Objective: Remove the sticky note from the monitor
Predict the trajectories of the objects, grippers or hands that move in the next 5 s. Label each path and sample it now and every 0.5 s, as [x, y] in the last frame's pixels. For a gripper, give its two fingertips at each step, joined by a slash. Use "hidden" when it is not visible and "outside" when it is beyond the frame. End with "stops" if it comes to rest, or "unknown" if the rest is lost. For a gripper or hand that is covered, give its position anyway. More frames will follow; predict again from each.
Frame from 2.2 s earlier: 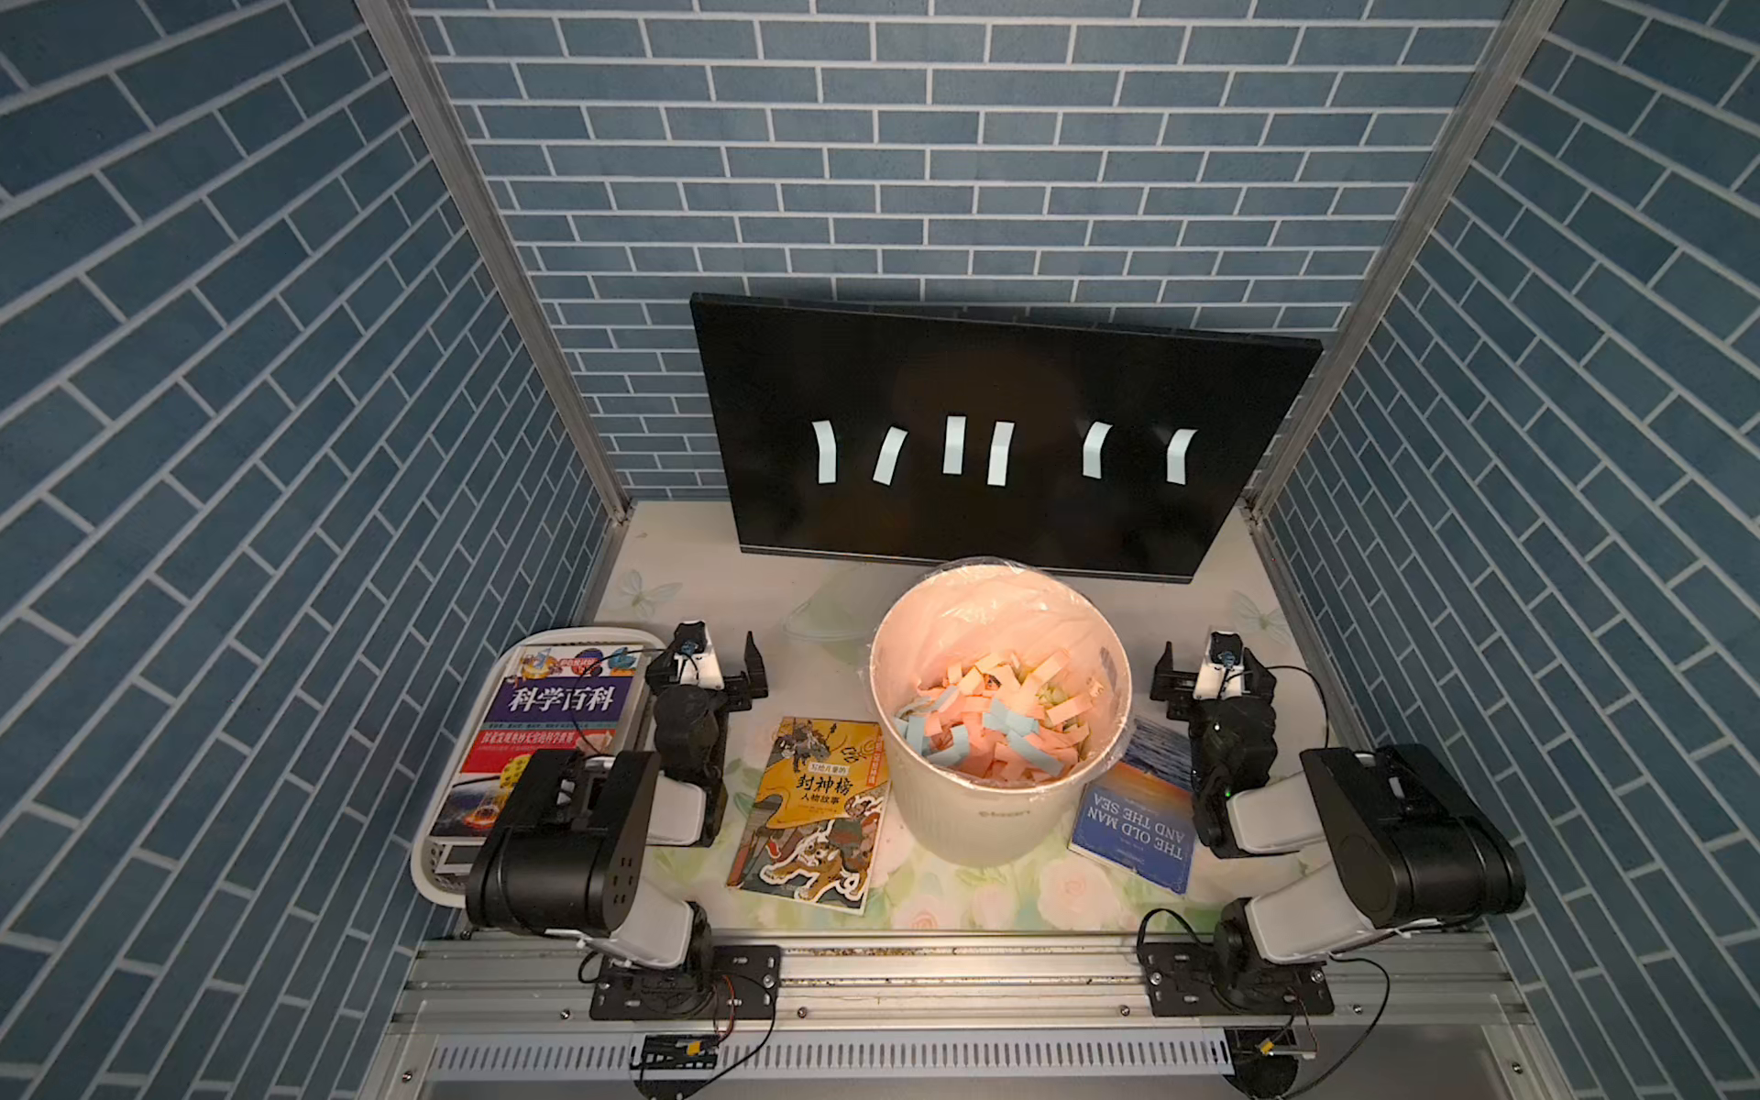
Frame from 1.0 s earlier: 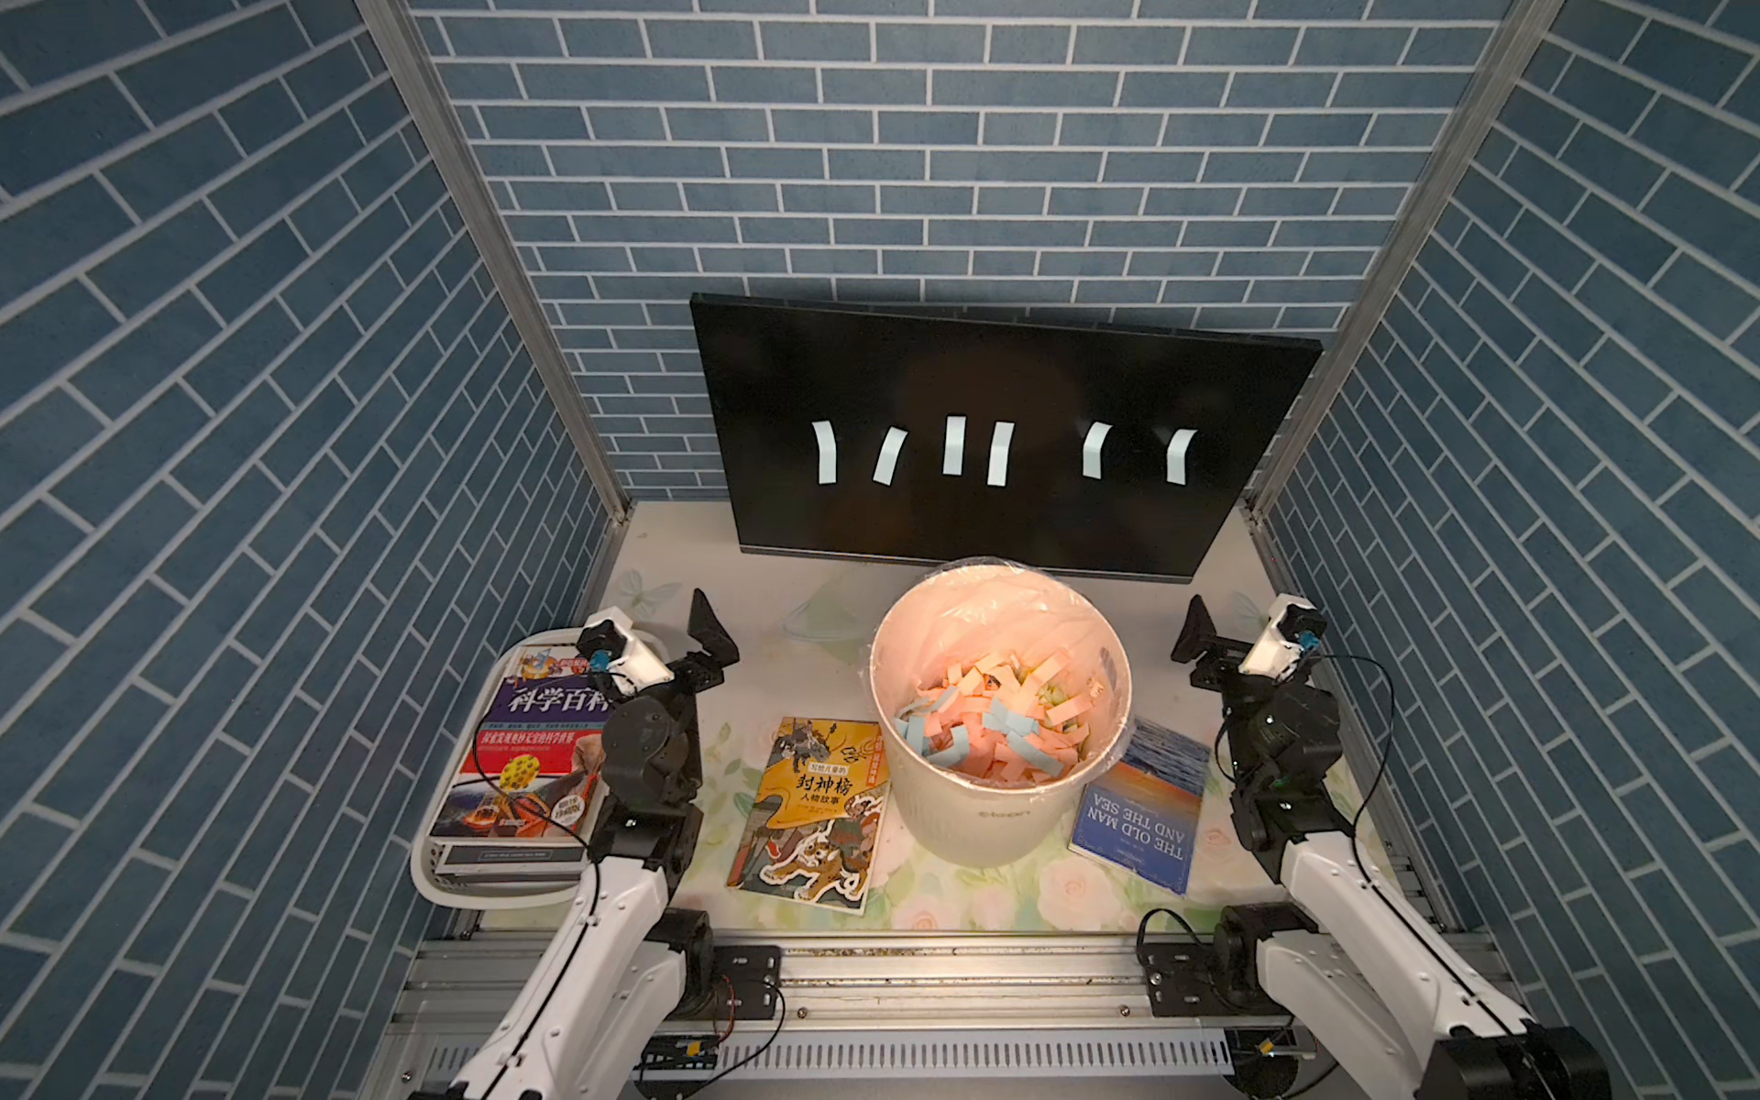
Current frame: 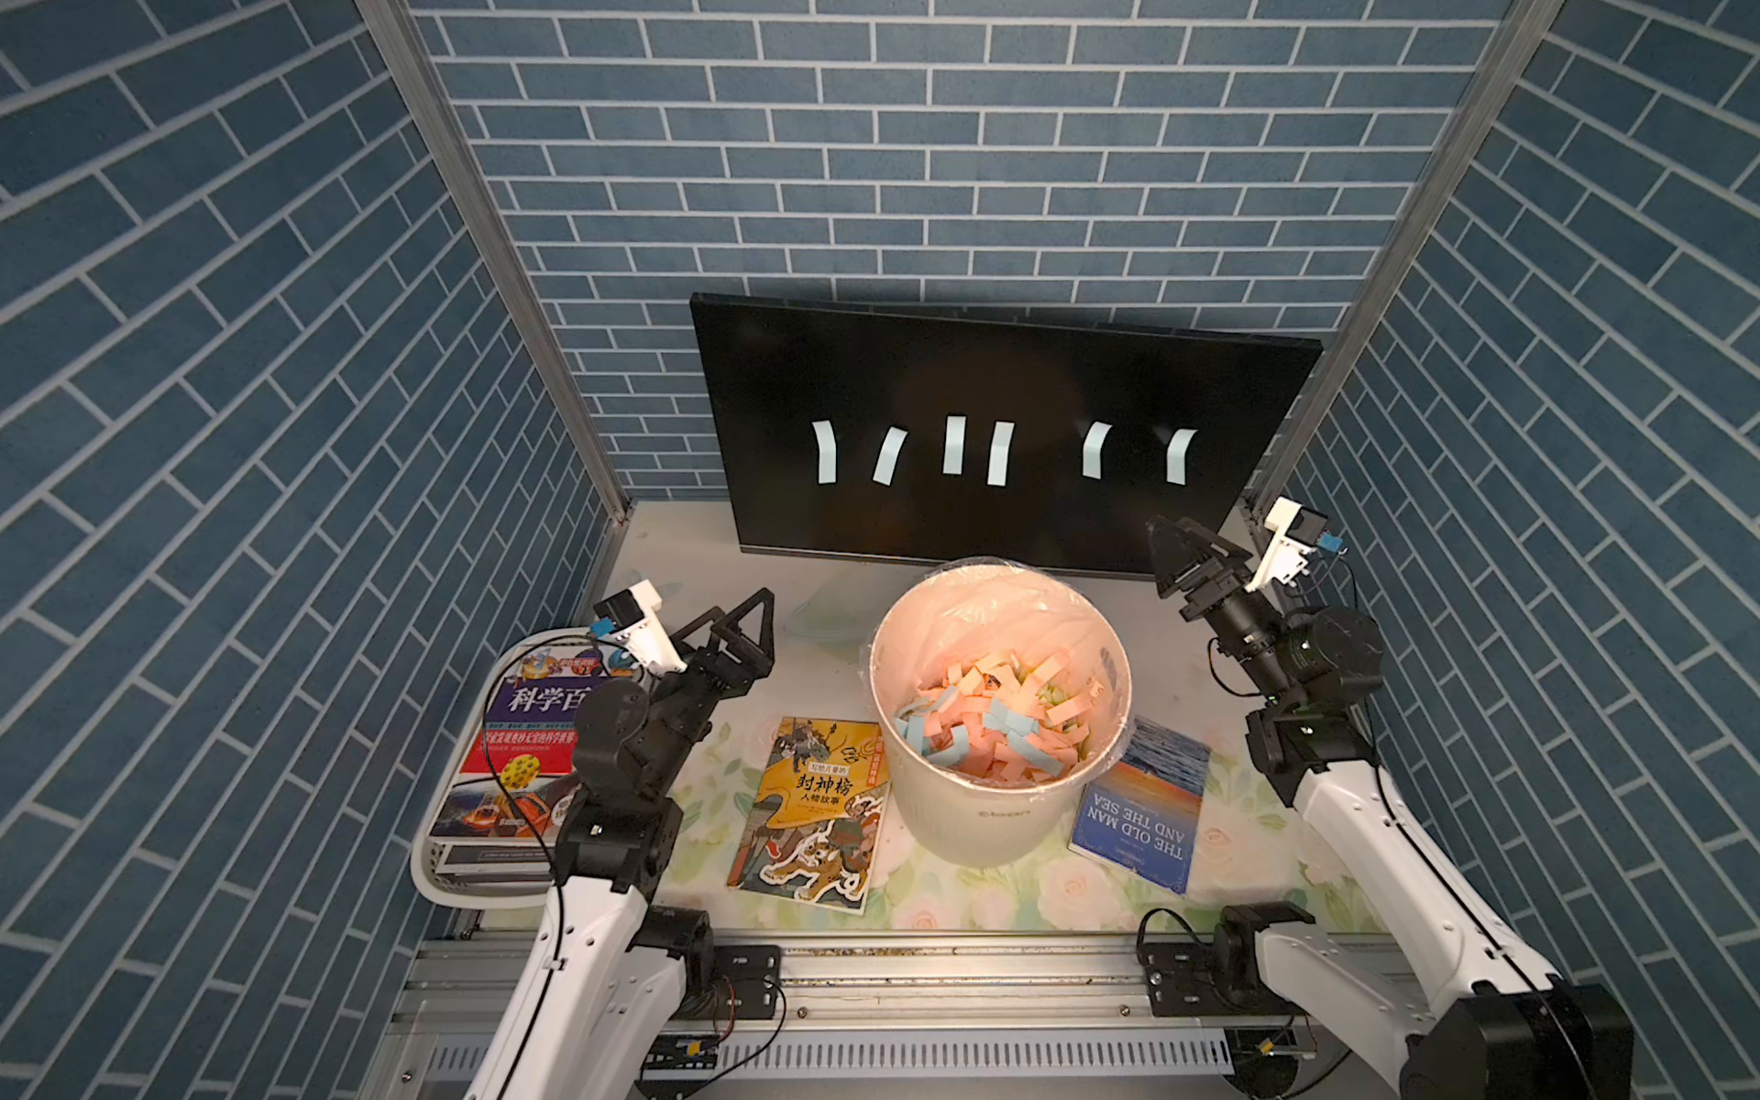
light blue sticky note: [1180, 456] [1180, 456] [1180, 456] [1180, 456] [1178, 455] [1177, 454] [1169, 471] [1158, 492] [1101, 525] [1044, 564] [1007, 602]
robot's right gripper: [1151, 520]/[1179, 522] [1174, 479]/[1182, 499] [1195, 458]/[1194, 478] [1187, 456]/[1186, 469] [1185, 453]/[1184, 459] [1182, 458]/[1182, 458] [1178, 483]/[1178, 484] [1173, 503]/[1173, 504] [1109, 536]/[1110, 536] [1048, 573]/[1049, 573] [1002, 611]/[1003, 610]

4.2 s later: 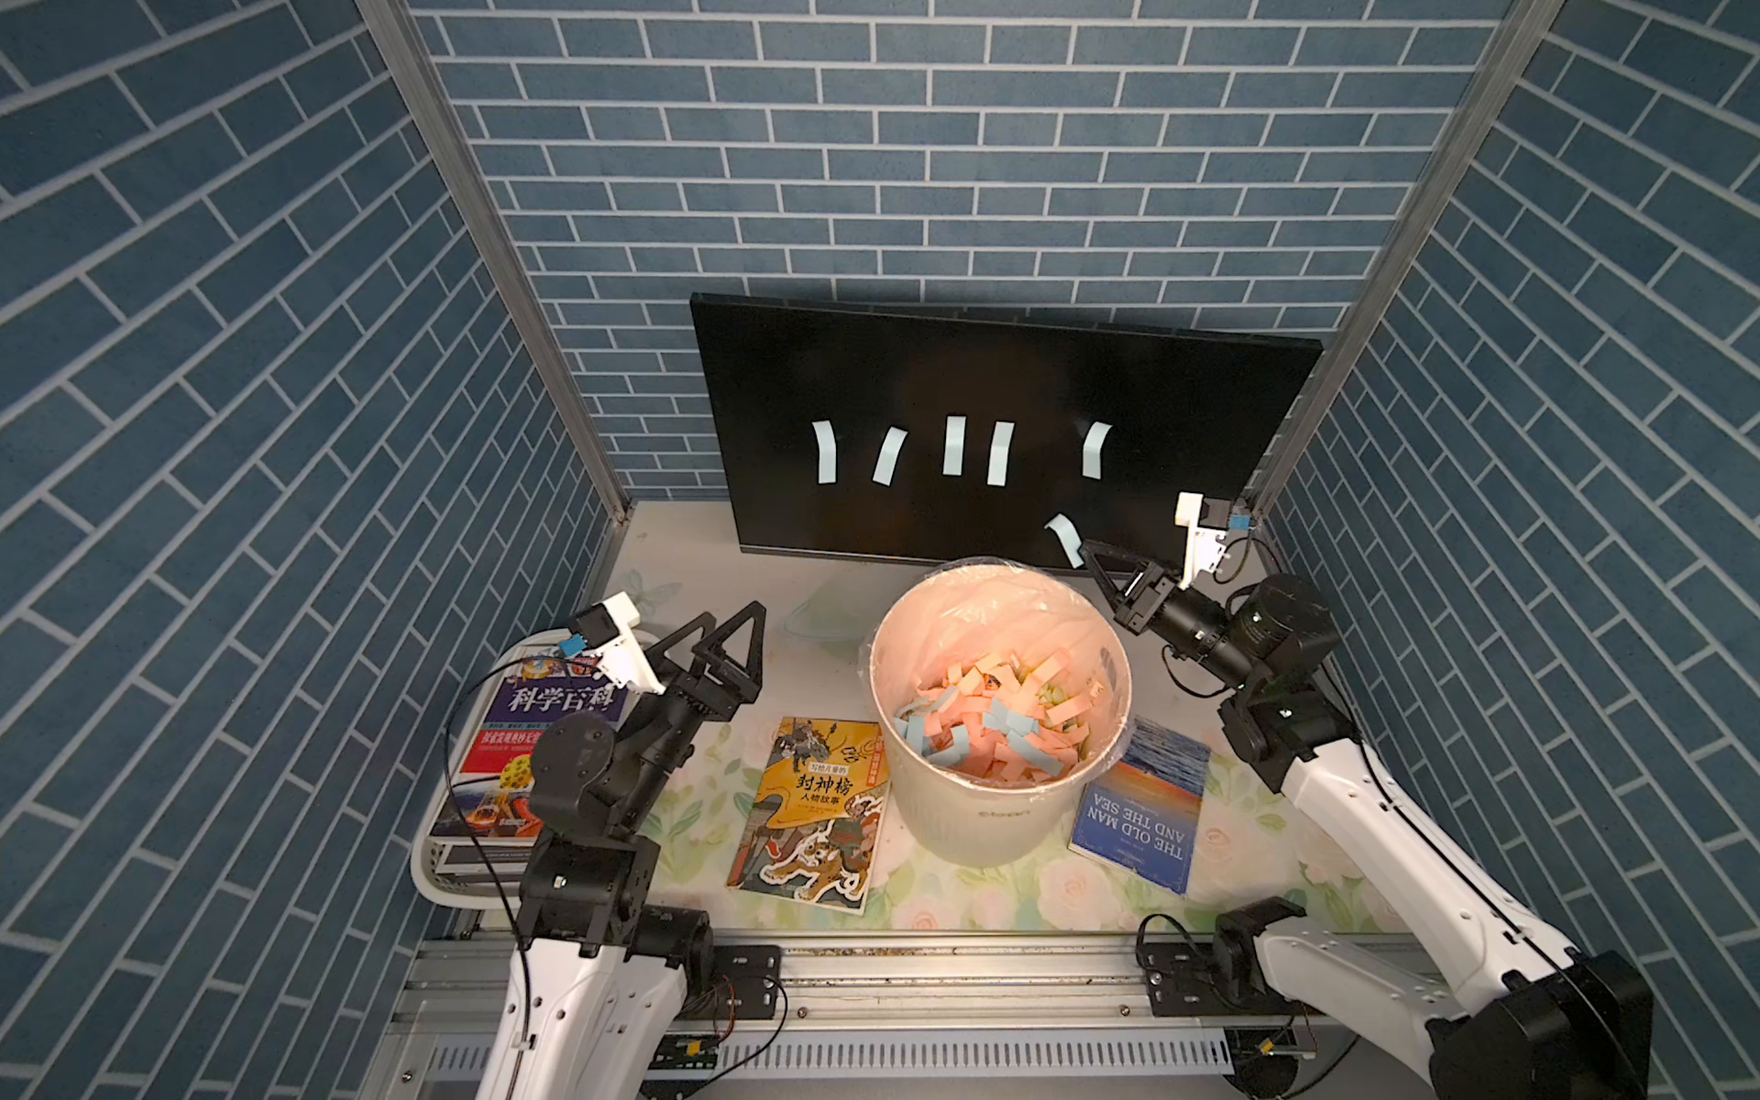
light blue sticky note: [1067, 542] [1029, 579] [992, 617] [954, 654] [927, 698] stops
robot's right gripper: [1082, 547]/[1082, 547] [1030, 586]/[1030, 586] [985, 630]/[986, 629] [970, 650]/[976, 645] [966, 650]/[985, 634] [975, 621]/[1008, 596] [1014, 559]/[1060, 539] [1067, 504]/[1112, 499] [1105, 482]/[1135, 493] [1101, 472]/[1117, 488] [1094, 469]/[1104, 485]

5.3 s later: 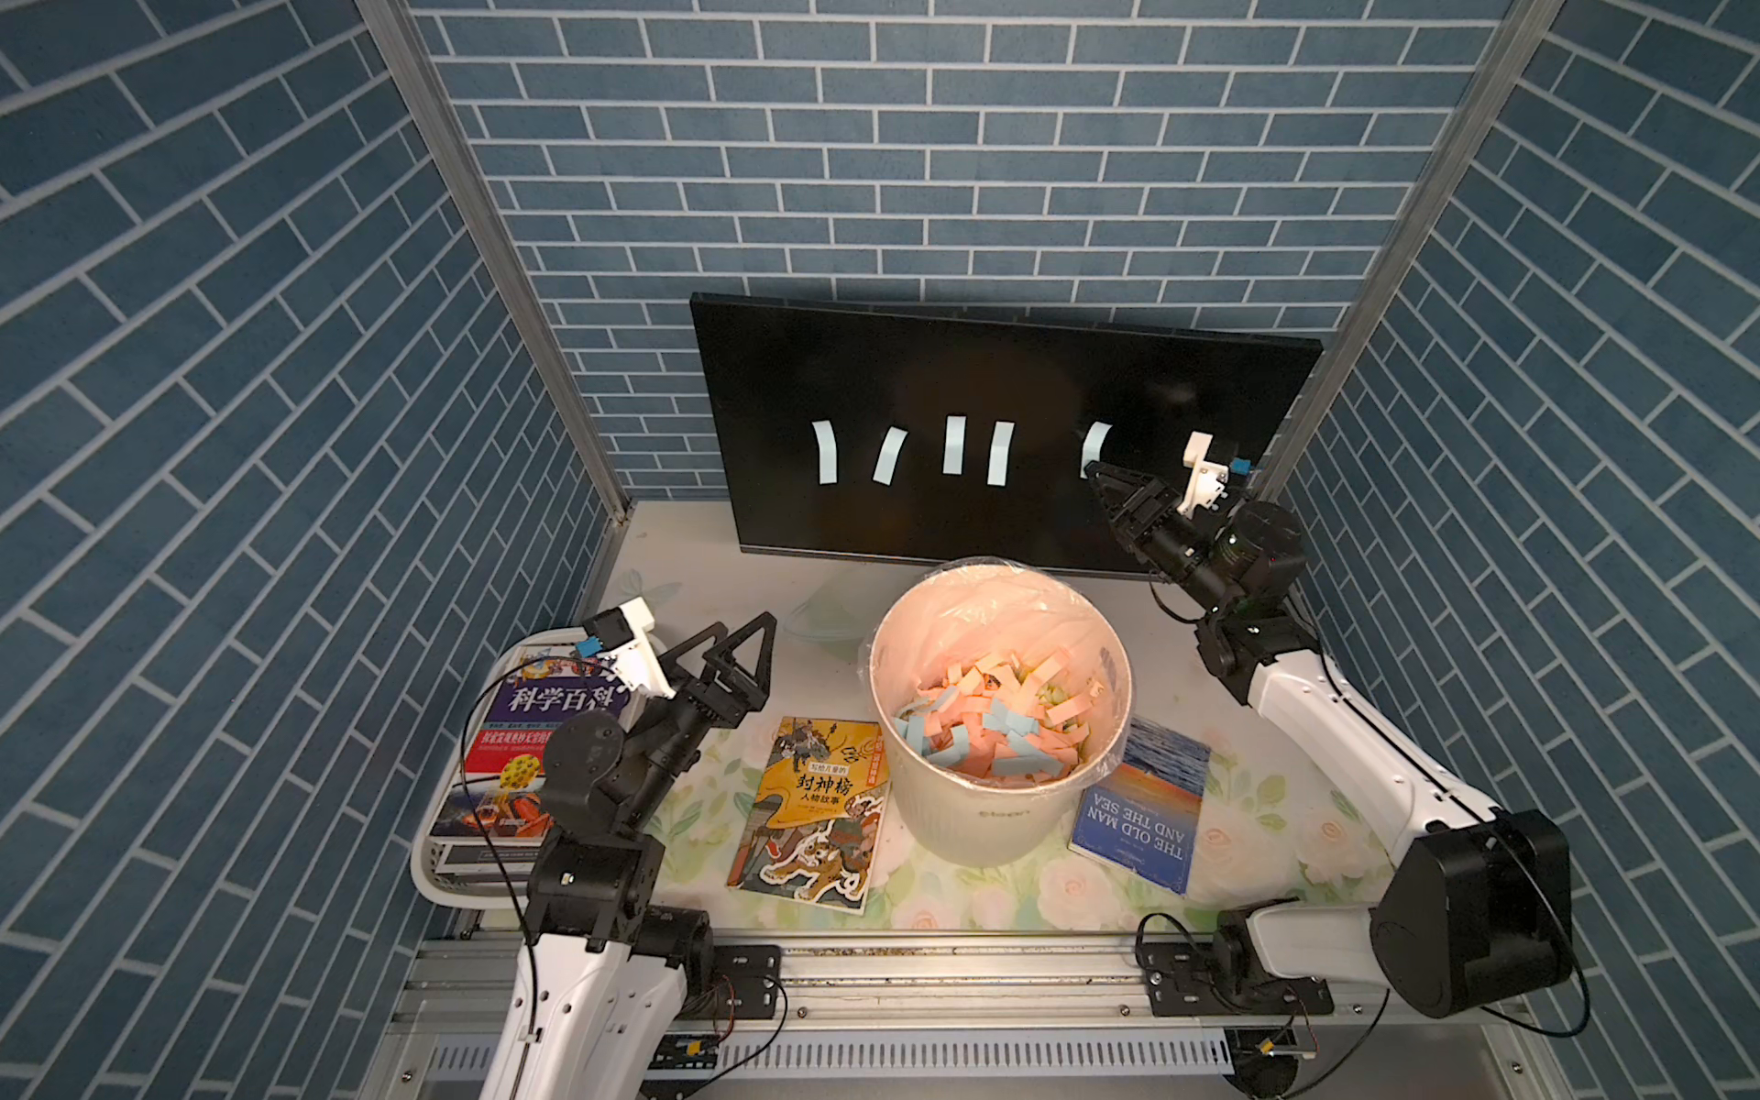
light blue sticky note: [1095, 451] [1093, 451] [1092, 451] [1093, 451] [1098, 461] [1091, 491] [1069, 532] [1026, 577] [998, 605] [986, 619] [981, 645]
robot's right gripper: [1090, 465]/[1097, 479] [1092, 459]/[1094, 466] [1093, 461]/[1093, 461] [1093, 461]/[1093, 462] [1103, 461]/[1103, 462] [1100, 498]/[1100, 498] [1075, 538]/[1075, 538] [1031, 584]/[1032, 583] [1004, 613]/[1005, 612] [990, 626]/[991, 625] [986, 626]/[996, 620]

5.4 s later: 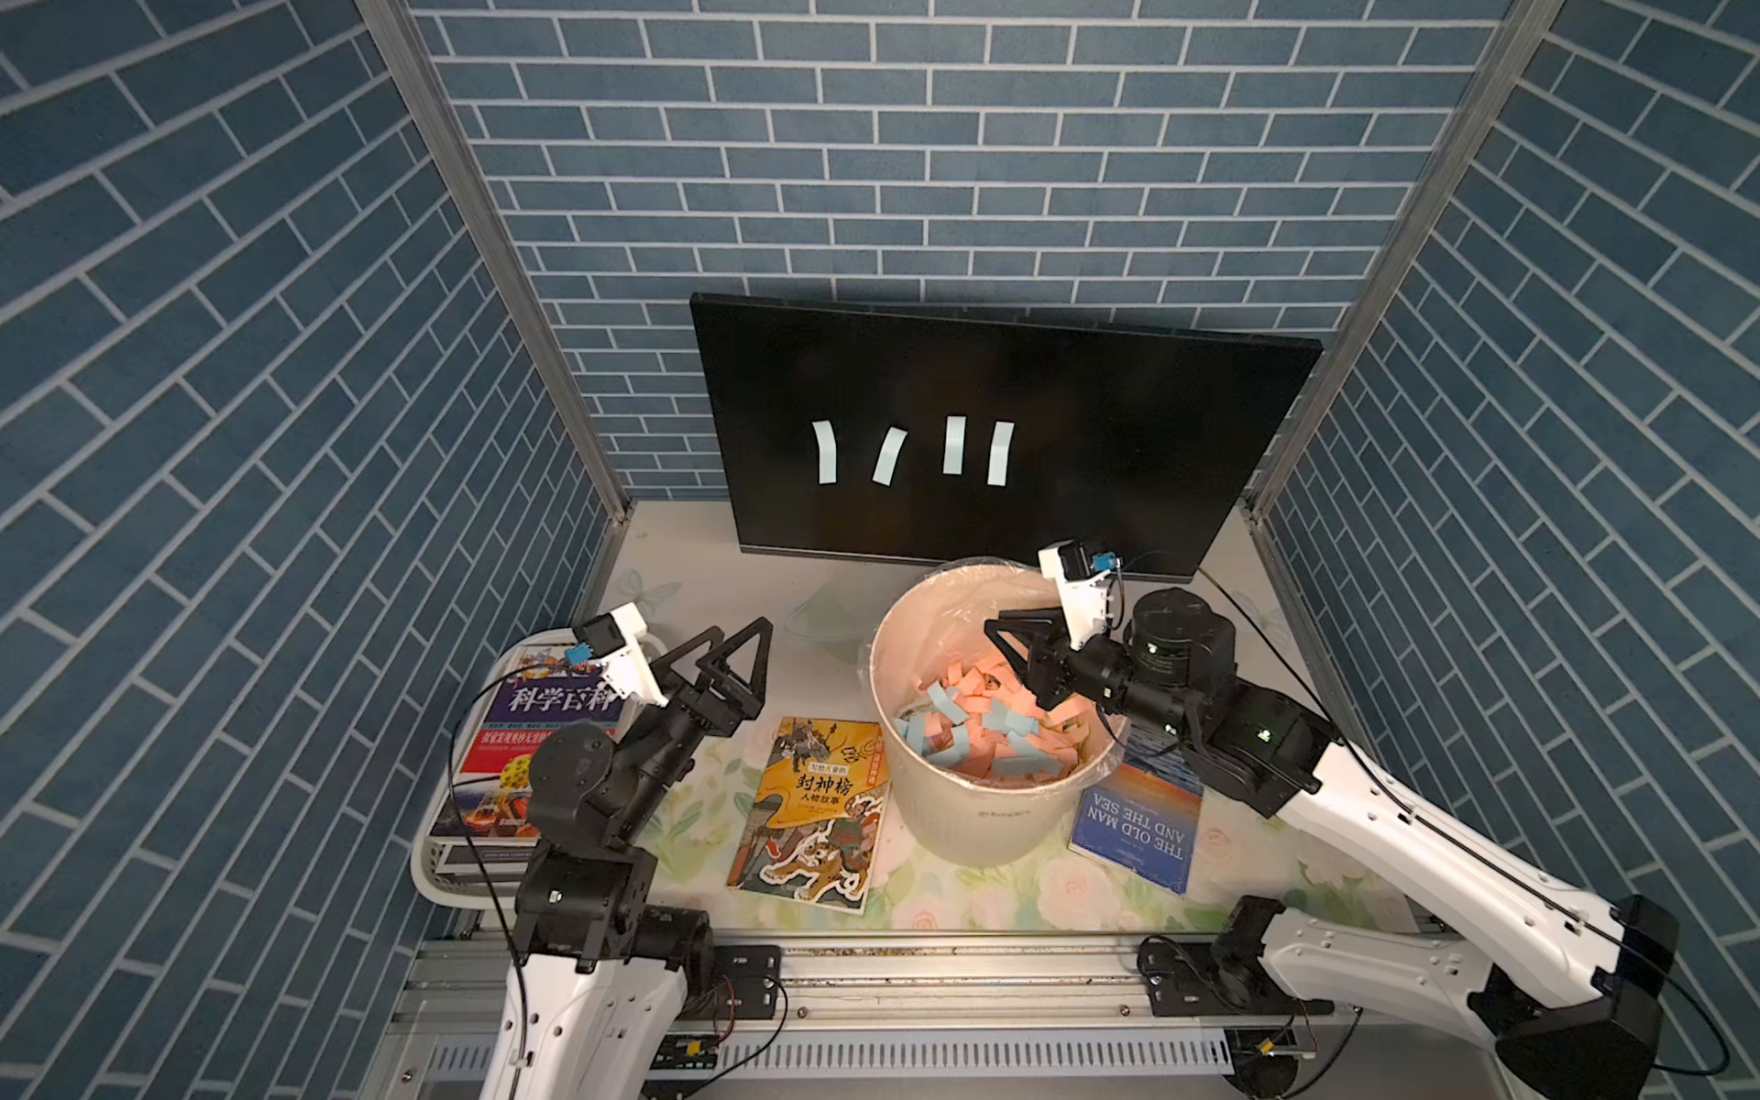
robot's left gripper: [722, 629]/[769, 623] [739, 609]/[781, 602] [785, 581]/[824, 572] [825, 534]/[865, 523] [834, 503]/[874, 485] [843, 487]/[875, 466] [832, 479]/[852, 455] [832, 477]/[843, 454] stops
robot's right gripper: [986, 627]/[999, 618] [1008, 639]/[1033, 622] [1024, 659]/[1054, 632] [1023, 680]/[1051, 649] [1037, 692]/[1060, 659] [1057, 695]/[1080, 659] stops

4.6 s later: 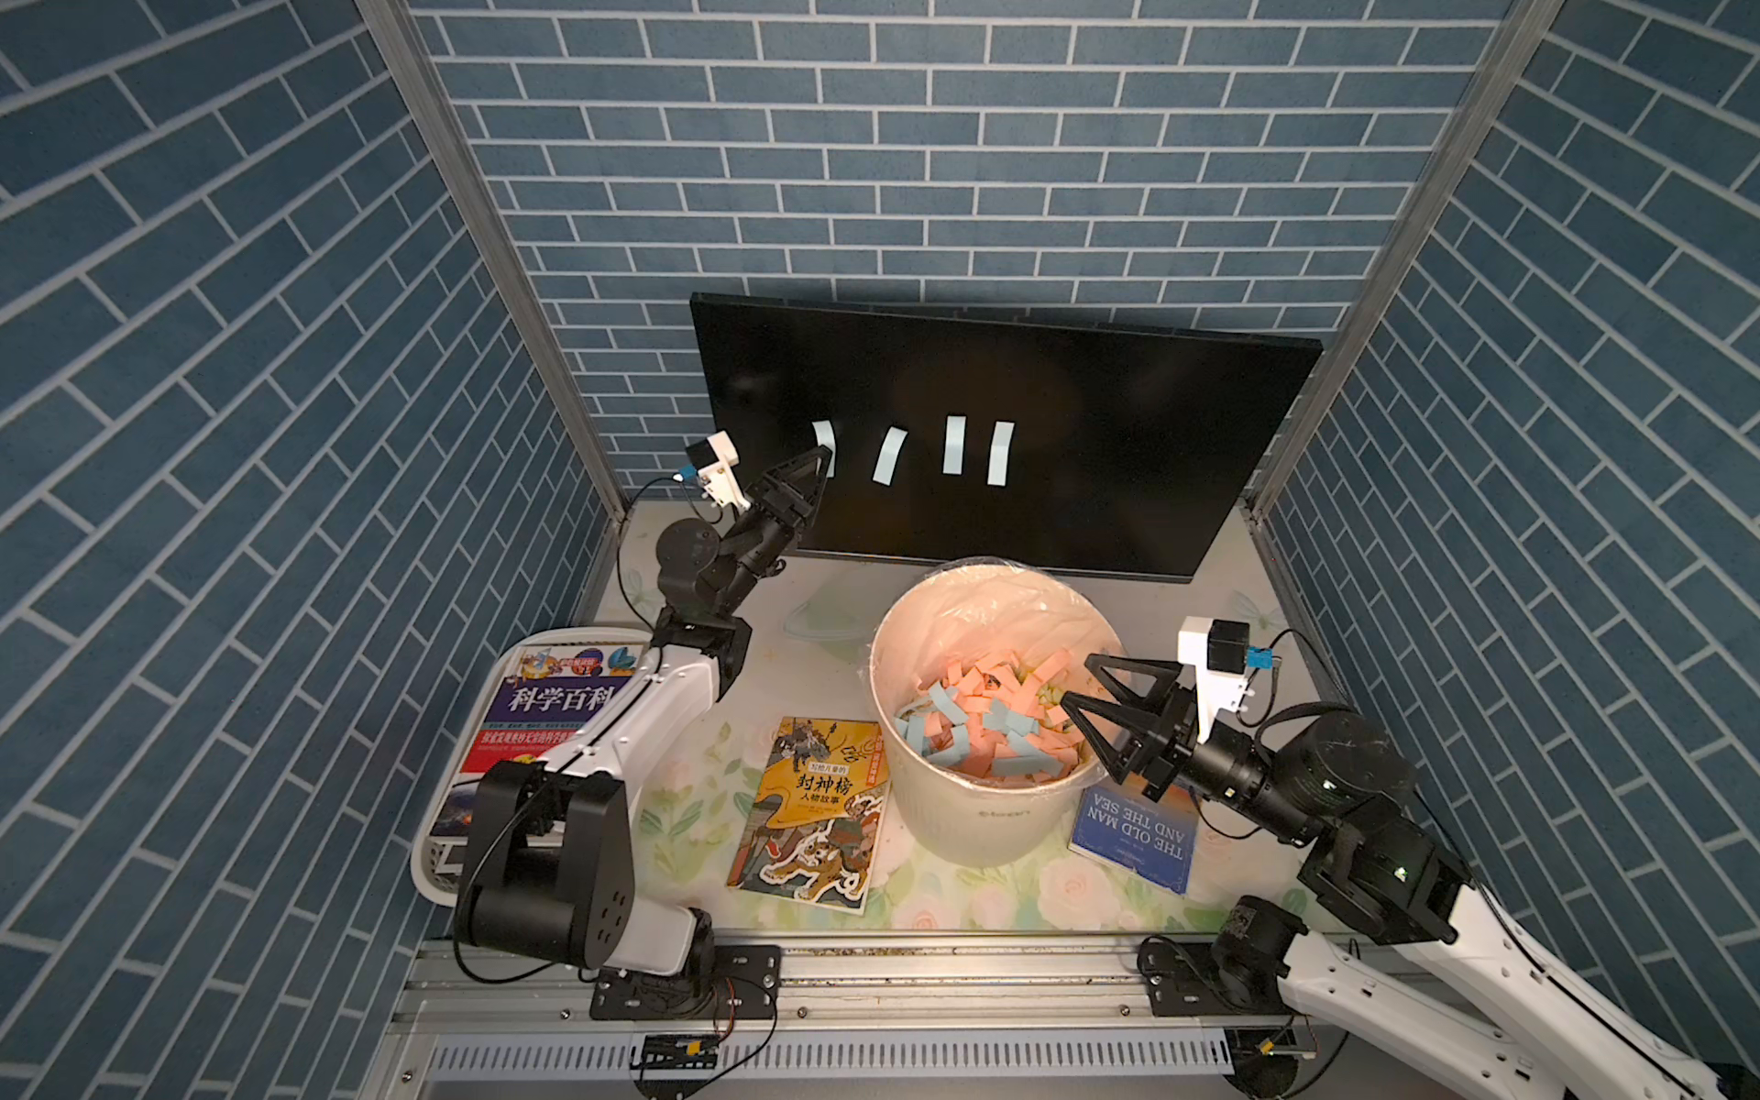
light blue sticky note: [825, 451] [825, 451] [823, 454] [824, 463] [847, 487] [884, 519] [941, 561] [981, 583] [989, 595] [986, 607] [981, 627]
robot's left gripper: [823, 459]/[825, 449] [829, 464]/[830, 457] [828, 466]/[829, 464] [824, 475]/[824, 474] [838, 488]/[838, 487] [880, 527]/[880, 527] [934, 575]/[935, 575] [977, 598]/[982, 599] [976, 604]/[997, 615] [981, 611]/[1017, 635] [982, 611]/[1027, 655]
robot's right gripper: [1061, 697]/[1084, 662] [1060, 697]/[1083, 662] [1064, 696]/[1088, 661] [1060, 701]/[1093, 654] [1062, 692]/[1093, 640] [1067, 679]/[1102, 632] [1071, 673]/[1107, 629] [1078, 667]/[1117, 627] [1078, 664]/[1118, 625] [1021, 613]/[1080, 588] [994, 566]/[1066, 549]

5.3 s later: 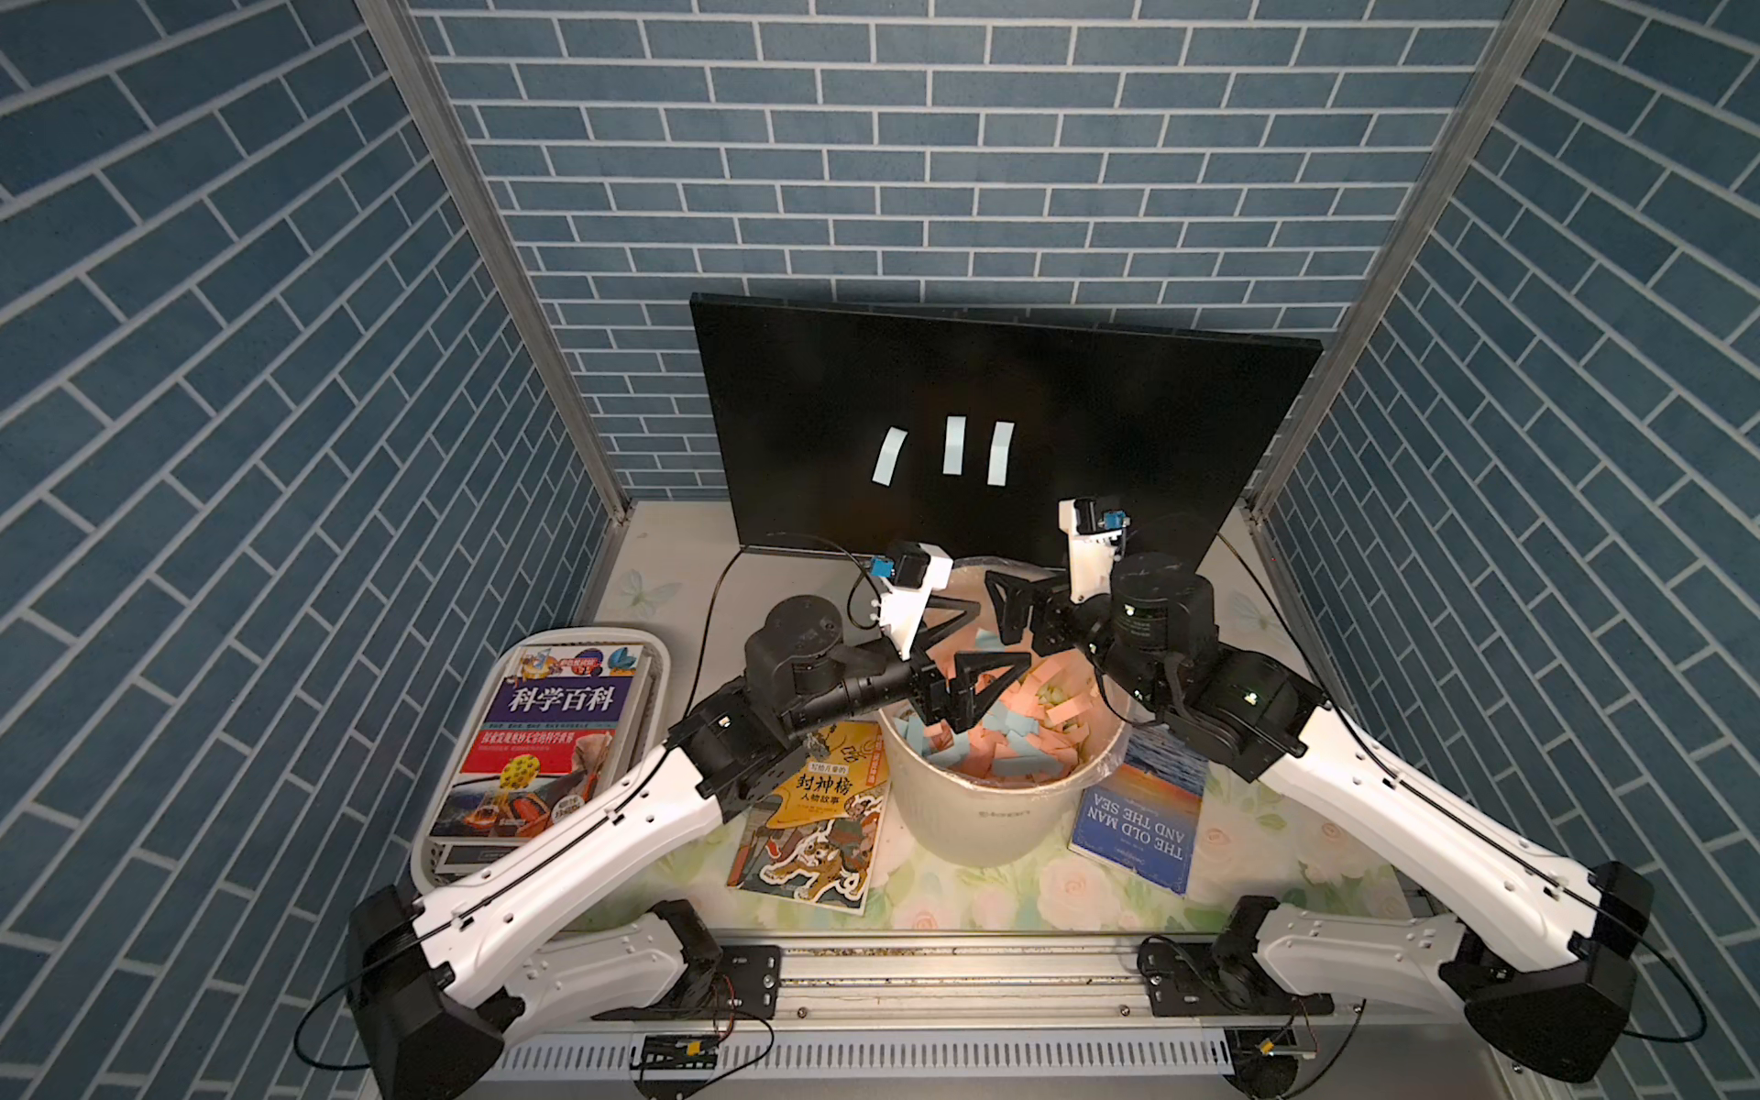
light blue sticky note: [985, 649] [995, 718] stops
light blue sticky note: [888, 456] [888, 456] [888, 456] [888, 456] [888, 456] [888, 456] [890, 456] [892, 462] [896, 479] [921, 516] [954, 553]
robot's left gripper: [981, 609]/[1028, 660] [964, 592]/[1018, 641] [892, 540]/[951, 561] [863, 505]/[903, 497] [876, 498]/[901, 486] [878, 467]/[893, 457] [879, 460]/[882, 458] [881, 471]/[881, 470] [878, 482]/[879, 481] [905, 520]/[906, 520] [960, 587]/[962, 588]
robot's right gripper: [987, 577]/[1062, 560] [1005, 590]/[1081, 572] [1029, 616]/[1100, 593] [1041, 633]/[1106, 603] [1047, 639]/[1109, 608] stops

